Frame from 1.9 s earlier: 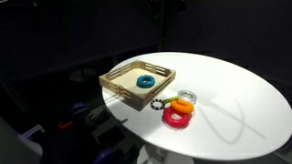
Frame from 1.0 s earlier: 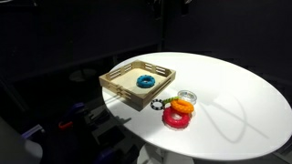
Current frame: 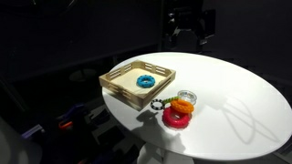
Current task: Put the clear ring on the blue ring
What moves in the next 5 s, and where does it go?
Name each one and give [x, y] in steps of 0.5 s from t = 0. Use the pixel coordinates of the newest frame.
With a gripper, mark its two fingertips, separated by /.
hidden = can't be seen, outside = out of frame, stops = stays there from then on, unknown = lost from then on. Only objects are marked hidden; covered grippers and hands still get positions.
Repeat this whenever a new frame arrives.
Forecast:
gripper: [198, 53]/[175, 49] [202, 67]/[180, 61] [202, 68]/[180, 61] [200, 76]/[180, 68] [202, 86]/[183, 78] [203, 95]/[185, 86] [204, 102]/[187, 93] [204, 105]/[188, 96] [203, 105]/[189, 97] [201, 104]/[190, 98] [198, 102]/[192, 99]

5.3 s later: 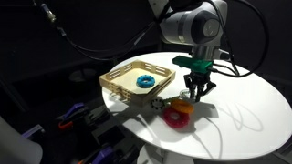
clear ring: [188, 96] [190, 87] [191, 80] [190, 76] [189, 72] [184, 69] [176, 66] [165, 65] [156, 68] [151, 70] [147, 73]
gripper: [197, 102]/[192, 99] [198, 96]/[194, 93] [200, 82]/[195, 80] [199, 75]/[193, 73] [198, 76]/[193, 74] [196, 76]/[190, 74] [184, 70]/[179, 69] [173, 68]/[168, 67] [163, 71]/[158, 70] [156, 73]/[152, 72] [154, 77]/[150, 75]

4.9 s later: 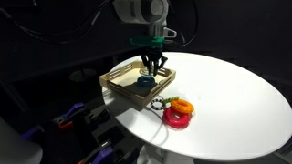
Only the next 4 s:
gripper: [155, 76]/[150, 75] [153, 79]/[149, 77] [154, 80]/[150, 79] [159, 79]/[146, 76] [163, 72]/[147, 69] [162, 59]/[144, 56] [161, 44]/[143, 41] [167, 25]/[147, 24] [170, 14]/[149, 14]

